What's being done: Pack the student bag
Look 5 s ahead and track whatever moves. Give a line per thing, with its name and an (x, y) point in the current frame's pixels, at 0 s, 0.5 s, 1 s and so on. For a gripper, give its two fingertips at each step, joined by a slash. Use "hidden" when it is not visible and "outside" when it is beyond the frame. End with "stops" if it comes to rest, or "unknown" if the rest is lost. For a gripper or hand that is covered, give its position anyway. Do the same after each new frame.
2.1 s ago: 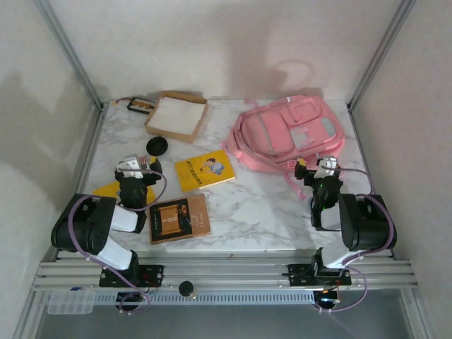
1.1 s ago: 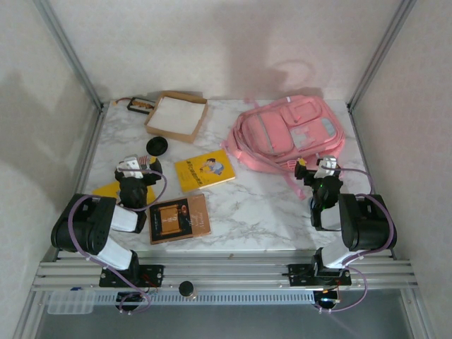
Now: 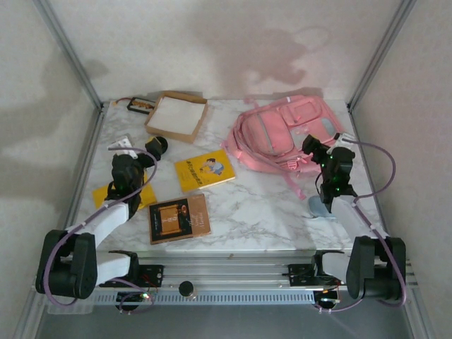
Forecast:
pink backpack: (286, 134) (286, 134) (286, 134) (287, 134) (288, 134) (282, 135) (270, 142) (251, 154) (249, 154) (246, 153) (244, 153)
robot's left gripper: (129, 147)/(151, 139) (155, 148)/(169, 135) (212, 148)/(228, 139) (229, 149)/(244, 141) (238, 144)/(243, 141) (241, 142)/(242, 141) (216, 151)/(218, 150) (191, 164)/(202, 158) (226, 182)/(238, 179) (251, 203)/(263, 203) (260, 200)/(272, 202)
robot's right gripper: (312, 137)/(333, 146) (298, 153)/(314, 166) (296, 161)/(310, 177) (298, 162)/(312, 179) (299, 165)/(313, 182) (303, 156)/(315, 173) (289, 156)/(301, 172) (279, 174)/(290, 186) (274, 180)/(279, 188) (273, 182)/(274, 183) (273, 179)/(273, 180)

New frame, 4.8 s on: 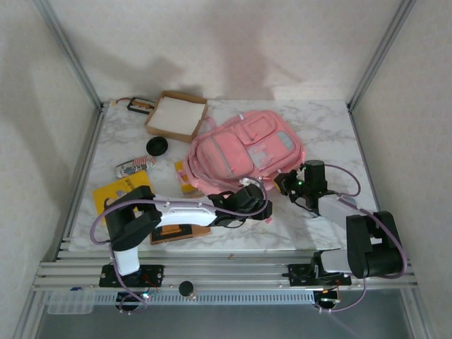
pink backpack: (244, 153) (244, 153) (244, 153) (245, 152) (246, 150) (249, 148) (251, 147) (253, 147) (257, 146) (263, 146) (263, 147)
robot's left gripper: (258, 206)/(270, 207) (257, 197)/(269, 199) (260, 190)/(267, 191) (262, 190)/(263, 190) (248, 192)/(249, 192) (246, 187)/(246, 187) (250, 188)/(251, 188) (253, 188)/(254, 188) (255, 187)/(255, 188) (237, 181)/(237, 181) (242, 186)/(243, 186)
robot's right gripper: (273, 180)/(273, 181) (273, 178)/(273, 178) (273, 177)/(273, 178) (273, 176)/(273, 176) (279, 170)/(279, 171) (284, 157)/(286, 162) (277, 163)/(286, 179) (260, 172)/(264, 184) (270, 174)/(270, 175) (286, 164)/(286, 165) (280, 161)/(291, 175)

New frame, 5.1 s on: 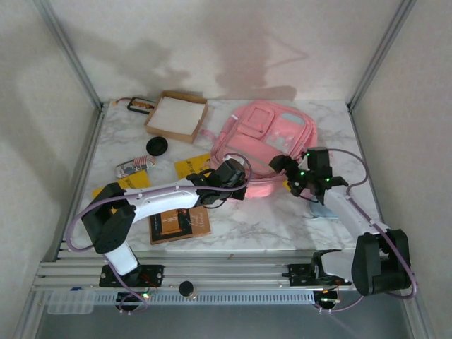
robot's left gripper: (243, 185)/(243, 185) (245, 185)/(245, 186) (245, 184)/(246, 184) (239, 177)/(239, 177) (235, 177)/(235, 177) (233, 178)/(234, 178) (233, 179)/(233, 179) (232, 178)/(233, 179) (220, 169)/(220, 169) (210, 156)/(211, 156) (215, 145)/(216, 145)
robot's right gripper: (270, 166)/(283, 182) (258, 172)/(265, 189) (265, 180)/(265, 181) (287, 172)/(288, 172) (287, 159)/(297, 166) (248, 174)/(259, 169) (241, 181)/(247, 173) (242, 182)/(243, 181) (244, 178)/(244, 178) (250, 177)/(250, 176) (255, 172)/(255, 172)

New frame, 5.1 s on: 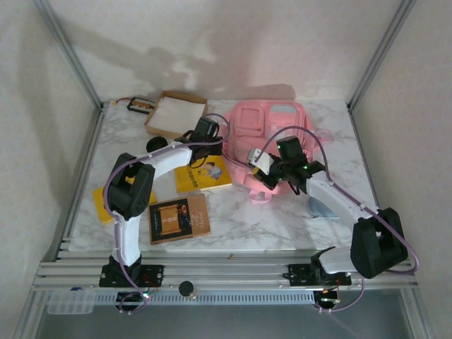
flag-patterned pencil case: (136, 166) (136, 166) (136, 166) (136, 166) (136, 166) (136, 166) (136, 166) (136, 166) (136, 166) (131, 163) (128, 160)
robot's left gripper: (216, 144)/(216, 144) (208, 139)/(217, 138) (196, 162)/(209, 159) (178, 209)/(192, 203) (176, 231)/(194, 227) (173, 237)/(191, 232) (176, 235)/(195, 230) (174, 246)/(193, 242) (172, 242)/(190, 232) (159, 231)/(174, 217) (158, 230)/(172, 216)
robot's right gripper: (254, 173)/(254, 172) (251, 167)/(256, 158) (247, 159)/(264, 148) (225, 184)/(243, 180) (198, 195)/(216, 191) (182, 189)/(199, 184) (180, 189)/(197, 184) (181, 191)/(197, 185) (188, 202)/(204, 196) (191, 210)/(208, 205) (186, 200)/(204, 196)

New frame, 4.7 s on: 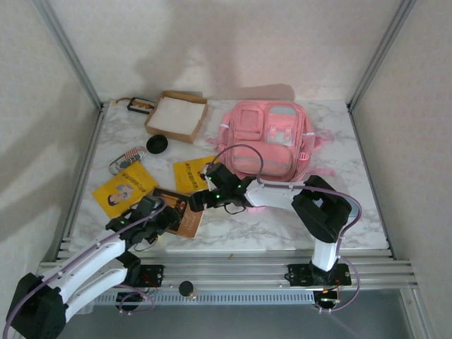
brown and black book: (174, 213) (174, 213) (173, 213) (173, 213) (173, 213) (176, 205) (194, 173) (224, 147) (240, 139) stops
robot's left gripper: (158, 230)/(173, 216) (158, 230)/(171, 217) (158, 230)/(171, 218) (158, 230)/(171, 218) (158, 230)/(171, 218) (154, 224)/(169, 208) (147, 184)/(164, 166) (179, 162)/(193, 147) (212, 151)/(226, 138) (224, 146)/(231, 135) (228, 147)/(234, 134)
robot's right gripper: (192, 205)/(210, 201) (186, 201)/(203, 196) (185, 208)/(197, 202) (185, 204)/(192, 201) (188, 203)/(191, 202) (185, 199)/(185, 199) (201, 173)/(202, 173) (241, 136)/(241, 136) (251, 130)/(251, 130) (254, 133)/(254, 133) (253, 135)/(253, 136)

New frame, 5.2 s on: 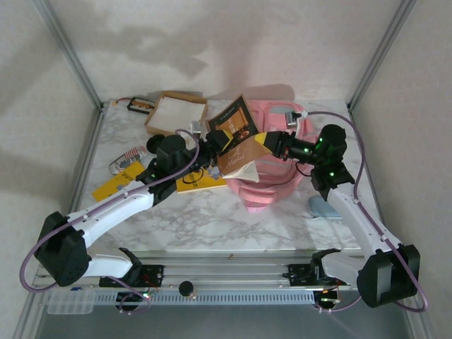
brown and black book: (238, 139) (239, 141) (253, 141) (263, 140) (277, 138) (311, 135) (327, 145) (327, 143) (331, 150) (323, 162) (291, 174)
robot's left gripper: (228, 146)/(232, 137) (229, 144)/(230, 142) (246, 142)/(247, 141) (254, 140)/(255, 139) (254, 141)/(256, 140) (245, 149)/(258, 157) (254, 166)/(264, 183) (261, 165)/(266, 175) (266, 165)/(266, 166) (273, 126)/(273, 127) (272, 127)/(273, 127)
robot's right gripper: (256, 139)/(256, 139) (260, 148)/(261, 150) (273, 145)/(276, 154) (275, 146)/(275, 151) (277, 148)/(278, 150) (315, 142)/(317, 144) (330, 152)/(331, 154) (330, 150)/(331, 153) (331, 157)/(333, 160) (330, 167)/(332, 169) (291, 179)/(292, 181)

